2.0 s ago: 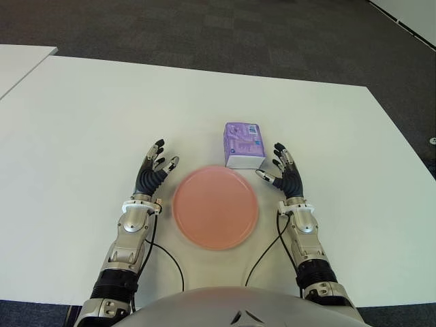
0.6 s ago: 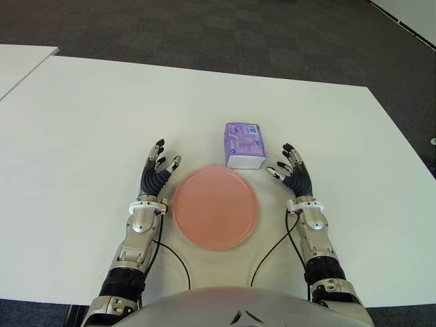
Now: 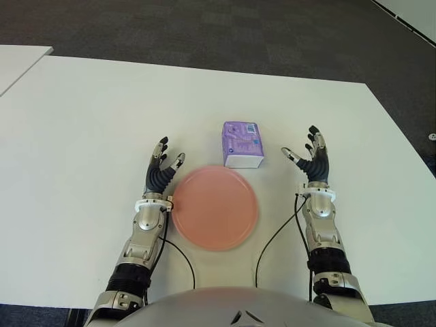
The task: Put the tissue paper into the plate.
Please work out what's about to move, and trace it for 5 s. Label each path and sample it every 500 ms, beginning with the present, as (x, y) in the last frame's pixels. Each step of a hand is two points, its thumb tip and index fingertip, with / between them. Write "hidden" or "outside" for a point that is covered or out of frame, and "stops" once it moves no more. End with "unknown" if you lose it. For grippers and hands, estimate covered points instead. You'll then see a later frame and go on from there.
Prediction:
right robot hand: (283, 149)/(311, 127) (290, 117)/(330, 84) (276, 112)/(309, 69) (259, 120)/(279, 71) (247, 150)/(245, 107) (243, 165)/(228, 127) (244, 163)/(231, 127) (245, 160)/(233, 123) (247, 149)/(239, 113) (247, 146)/(241, 112) (245, 149)/(239, 117)

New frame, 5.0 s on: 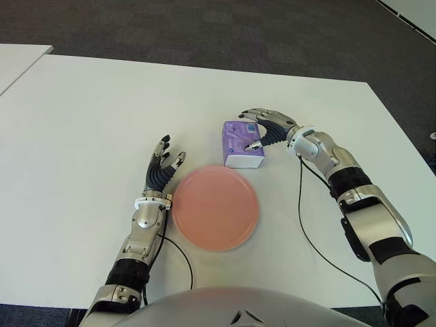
purple tissue pack: (243, 145) (242, 145) (241, 146) (240, 146) (240, 146) (240, 146) (240, 146) (236, 145) (233, 144) stops
right robot hand: (245, 149)/(239, 117) (243, 153)/(237, 123) (241, 154)/(234, 122) (252, 147)/(245, 112) (257, 150)/(250, 111) (261, 156)/(252, 112) (255, 163)/(246, 122) (243, 165)/(235, 129) (237, 165)/(229, 132) stops

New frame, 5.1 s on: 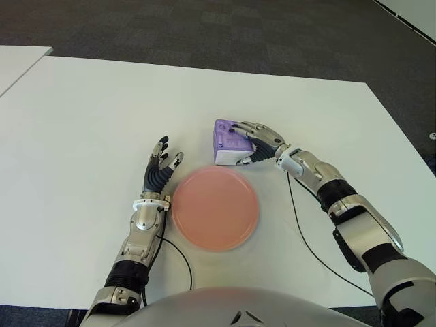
purple tissue pack: (233, 142) (232, 141) (230, 140) (230, 140) (231, 140) (233, 140) (235, 140) (236, 140) (237, 139) (241, 131) (252, 103)
right robot hand: (236, 163)/(229, 131) (236, 167)/(229, 131) (233, 168)/(227, 129) (233, 167)/(227, 129) (234, 166)/(230, 129) (233, 163)/(235, 129) (233, 161)/(238, 130) (234, 160)/(241, 130) (235, 160)/(243, 130) (238, 152)/(249, 122) (246, 129)/(263, 96)

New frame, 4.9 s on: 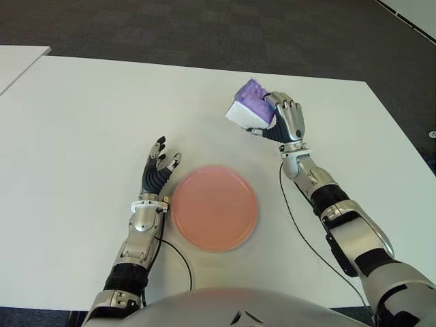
purple tissue pack: (253, 105) (248, 96) (244, 87) (235, 123) (228, 154) (229, 169) (228, 180) (224, 189) (220, 193) (217, 197) (218, 197)
right robot hand: (247, 129)/(263, 97) (242, 127)/(262, 90) (237, 124)/(261, 82) (236, 159)/(245, 118) (235, 186)/(234, 147) (237, 197)/(233, 160) (237, 205)/(229, 168) (235, 214)/(222, 174) (234, 220)/(214, 175) (233, 225)/(206, 176) (224, 214)/(204, 162)

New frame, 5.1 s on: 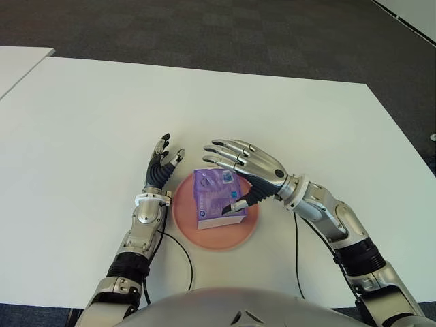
left robot hand: (183, 150)/(168, 134) (182, 149)/(168, 134) (182, 149)/(168, 133) (181, 151)/(167, 134) (180, 153)/(165, 136) (178, 155)/(163, 137) (176, 156)/(161, 138) (174, 157)/(160, 139) (173, 158)/(158, 140) stops
right robot hand: (223, 212)/(204, 159) (223, 196)/(207, 136) (268, 132)/(275, 76) (287, 127)/(304, 91) (284, 133)/(303, 102) (279, 138)/(298, 107) (273, 143)/(292, 112) (272, 142)/(292, 110) (270, 141)/(291, 109) stops

